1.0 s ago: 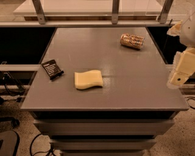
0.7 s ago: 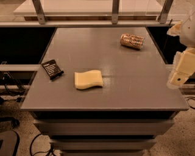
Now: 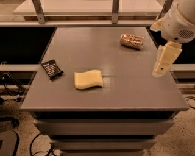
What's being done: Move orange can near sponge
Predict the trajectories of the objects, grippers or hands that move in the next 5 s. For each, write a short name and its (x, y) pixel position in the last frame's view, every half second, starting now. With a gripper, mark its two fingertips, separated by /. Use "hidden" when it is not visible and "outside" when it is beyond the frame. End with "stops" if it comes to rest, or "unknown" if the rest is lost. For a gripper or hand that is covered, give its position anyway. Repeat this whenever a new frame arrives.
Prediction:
orange can: (132, 41) (132, 41) (132, 41) (132, 41) (132, 41) (132, 41) (132, 43) (133, 45) (133, 48) (133, 48) (130, 48)
robot gripper: (156, 75)/(151, 29) (145, 68)/(140, 27) (136, 63)/(133, 27) (133, 61)/(134, 28) (132, 59)/(134, 29) (130, 58)/(133, 30) (128, 58)/(131, 33) (127, 56)/(129, 38) (126, 55)/(127, 42) (126, 55)/(127, 42) (123, 55)/(122, 42)

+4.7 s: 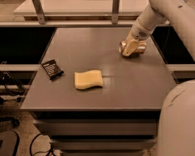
orange can: (133, 48) (128, 48) (123, 49) (119, 51) (112, 52) (103, 55) (95, 58) (90, 59) (88, 59) stops
robot gripper: (125, 55)/(126, 42) (122, 56)/(121, 42) (118, 57)/(115, 43) (114, 59)/(110, 45) (108, 61)/(103, 46) (101, 64)/(93, 49) (94, 68)/(85, 53) (90, 68)/(80, 53) (88, 69)/(78, 54) stops

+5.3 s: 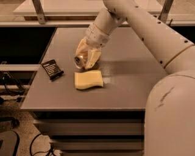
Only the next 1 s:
robot gripper: (87, 68)/(76, 54) (89, 68)/(74, 50) (97, 72)/(72, 43)

